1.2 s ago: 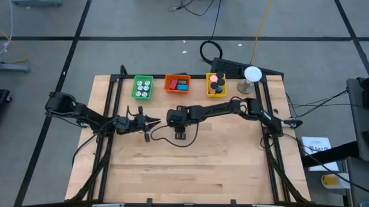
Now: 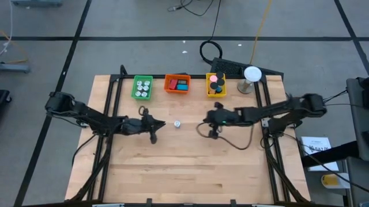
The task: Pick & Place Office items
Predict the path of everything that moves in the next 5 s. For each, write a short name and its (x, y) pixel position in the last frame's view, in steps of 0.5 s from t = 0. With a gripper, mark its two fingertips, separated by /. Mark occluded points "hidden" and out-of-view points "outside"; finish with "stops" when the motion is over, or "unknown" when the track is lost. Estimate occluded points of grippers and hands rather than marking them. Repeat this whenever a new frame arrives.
robot's left gripper: (165, 123)/(166, 124) (169, 122)/(169, 123) (174, 122)/(180, 128) (174, 119)/(182, 126) (175, 121)/(181, 126) (174, 122)/(178, 125) (154, 96)/(158, 98) (140, 88)/(145, 89) (141, 88)/(145, 90) (141, 90)/(145, 91) (139, 92)/(144, 93)
robot's right gripper: (202, 120)/(202, 120) (215, 119)/(215, 119) stops

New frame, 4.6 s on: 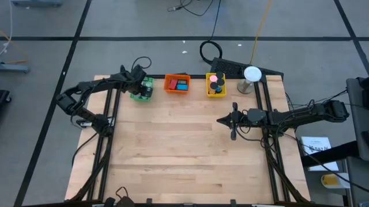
robot's left gripper: (140, 91)/(145, 92) (140, 91)/(144, 93) (146, 85)/(148, 86) (161, 101)/(161, 101) (159, 106)/(159, 107) (148, 102)/(148, 102) (143, 102)/(143, 103) (139, 99)/(140, 99) (143, 104)/(143, 105) stops
robot's right gripper: (217, 120)/(217, 120) (217, 120)/(217, 120) (217, 120)/(217, 120) (217, 118)/(217, 118) (226, 116)/(226, 116) (233, 112)/(233, 112) (234, 108)/(234, 108) (236, 104)/(236, 104) stops

